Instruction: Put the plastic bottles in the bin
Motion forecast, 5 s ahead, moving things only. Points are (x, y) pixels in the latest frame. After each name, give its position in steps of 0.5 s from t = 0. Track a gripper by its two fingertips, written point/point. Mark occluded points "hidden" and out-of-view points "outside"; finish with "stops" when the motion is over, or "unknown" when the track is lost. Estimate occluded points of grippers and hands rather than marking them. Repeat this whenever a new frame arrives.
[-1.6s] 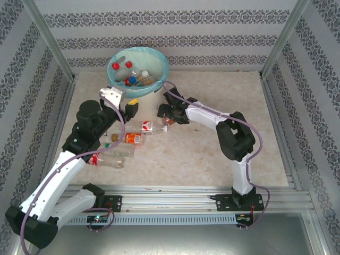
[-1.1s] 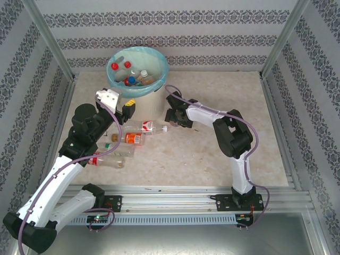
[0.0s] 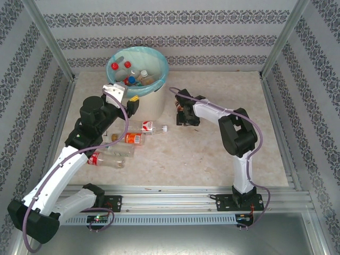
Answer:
brown Nescafe bottle: (184, 110) (195, 103) (207, 96) (211, 91) (203, 90) (197, 93) (192, 92) (172, 77) (146, 56) (141, 61) (134, 67)
robot's left gripper: (122, 89)/(137, 97) (132, 81)/(145, 86) (154, 73)/(165, 76) (164, 57)/(171, 63) (182, 66)/(185, 74) (191, 72)/(193, 81) (190, 72)/(191, 77) (171, 59)/(176, 64) (129, 28)/(135, 29) (130, 40)/(140, 40) (116, 41)/(128, 38)
robot's right gripper: (182, 123)/(192, 123) (190, 124)/(201, 124) (207, 112)/(218, 112) (204, 106)/(215, 104) (196, 109)/(206, 105) (191, 111)/(200, 106) (187, 113)/(196, 107) (190, 109)/(208, 100) (184, 110)/(202, 101) (193, 119)/(210, 110) (187, 120)/(205, 111)

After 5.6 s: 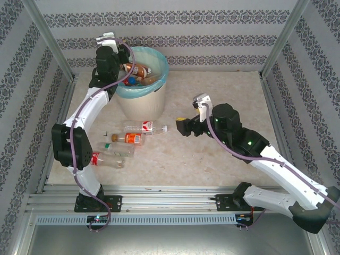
red-capped Coca-Cola bottle: (101, 159) (101, 159) (101, 159) (100, 160) (99, 165) (101, 165) (111, 156) (141, 133) (174, 117) (171, 118) (168, 120)
robot's left gripper: (112, 44)/(123, 42) (97, 48)/(111, 48) (79, 109)/(95, 105) (72, 114)/(86, 107) (73, 113)/(86, 106) (73, 113)/(86, 107) (76, 104)/(88, 99) (102, 77)/(111, 77) (148, 77)/(153, 80) (157, 81)/(159, 86) (155, 88)/(157, 91)
robot's right gripper: (178, 119)/(194, 109) (142, 140)/(149, 125) (115, 168)/(117, 154) (105, 166)/(107, 153) (107, 169)/(108, 158) (110, 170)/(111, 158) (118, 168)/(120, 158) (150, 150)/(155, 142) (181, 135)/(188, 126) (178, 136)/(184, 128) (172, 137)/(178, 128)

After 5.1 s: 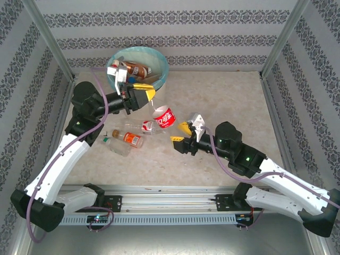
red-capped Coca-Cola bottle: (167, 120) (151, 93) (134, 77) (140, 71) (145, 69) (147, 67) (142, 76) stops
robot's left gripper: (153, 88)/(155, 91) (133, 67)/(136, 69) (102, 54)/(108, 55) (128, 47)/(133, 49) (137, 49)/(143, 50) (137, 48)/(142, 48) (113, 51)/(125, 50) (123, 60)/(124, 60) (124, 62)/(126, 62) (103, 62)/(113, 62) (84, 103)/(100, 103)
robot's right gripper: (171, 137)/(177, 127) (166, 130)/(183, 117) (185, 118)/(207, 111) (188, 119)/(210, 113) (179, 120)/(199, 113) (176, 118)/(196, 110) (168, 118)/(187, 109) (162, 118)/(181, 109) (156, 119)/(175, 109) (138, 127)/(150, 114) (133, 149)/(138, 135)

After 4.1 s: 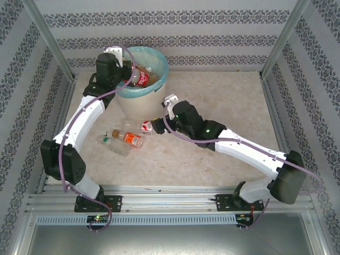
orange-label bottle: (129, 138) (129, 138) (129, 138) (129, 139) (140, 141) (151, 136) (158, 124) (164, 112) (161, 112) (147, 70) (145, 63)
robot's left gripper: (123, 62)/(127, 62) (98, 72)/(111, 72) (82, 103)/(98, 102) (81, 102)/(98, 101) (83, 100)/(99, 100) (106, 91)/(120, 93) (130, 84)/(139, 87) (144, 87)/(149, 89) (149, 91)/(151, 92) (131, 55)/(137, 57) (131, 45)/(138, 45)
robot's right gripper: (155, 119)/(173, 109) (133, 135)/(142, 121) (133, 149)/(138, 134) (136, 147)/(140, 135) (145, 148)/(149, 138) (160, 150)/(164, 142) (168, 132)/(175, 123) (167, 127)/(173, 118) (163, 125)/(170, 116) (166, 123)/(183, 107) (167, 123)/(184, 108)

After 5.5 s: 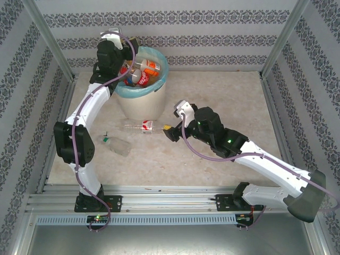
clear bottle with green neck band: (115, 146) (115, 146) (115, 146) (118, 146) (121, 146) (135, 142) (167, 132) (190, 127) (193, 127) (187, 126) (180, 117)
robot's left gripper: (121, 40)/(132, 39) (123, 41)/(132, 41) (109, 60)/(121, 60) (75, 112)/(91, 107) (73, 111)/(89, 106) (86, 100)/(103, 98) (126, 86)/(138, 87) (150, 79)/(161, 81) (169, 87)/(176, 93) (176, 97)/(178, 105) (175, 102)/(176, 106)
robot's right gripper: (165, 126)/(181, 110) (164, 126)/(179, 111) (137, 139)/(148, 123) (120, 155)/(128, 139) (122, 154)/(127, 143) (138, 157)/(144, 148) (165, 145)/(174, 137) (191, 141)/(201, 135) (192, 141)/(201, 133) (187, 140)/(195, 131) (181, 139)/(192, 127)

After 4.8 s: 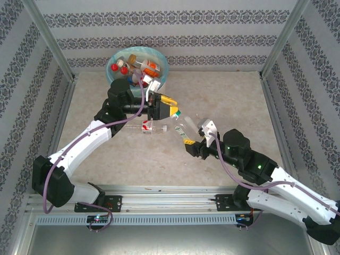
clear bottle with green neck band: (185, 125) (172, 105) (158, 85) (147, 70) (148, 80) stops
clear bottle with red and white label: (144, 126) (144, 126) (144, 126) (144, 126) (144, 126) (144, 126) (144, 126) (143, 128) (149, 119) (157, 108) (162, 101)
robot's left gripper: (177, 104)/(178, 109) (160, 72)/(165, 76) (131, 47)/(138, 47) (126, 57)/(138, 58) (137, 57)/(144, 59) (139, 66)/(145, 68) (119, 74)/(129, 77) (110, 81)/(122, 84) (106, 80)/(121, 84) (119, 72)/(137, 80) (135, 72)/(145, 79)
robot's right gripper: (184, 140)/(193, 131) (182, 128)/(200, 113) (177, 122)/(196, 107) (175, 120)/(193, 106) (169, 120)/(188, 106) (154, 129)/(166, 114) (162, 138)/(170, 124) (161, 135)/(164, 128) (163, 144)/(165, 139) (171, 134)/(174, 128) (184, 124)/(188, 119)

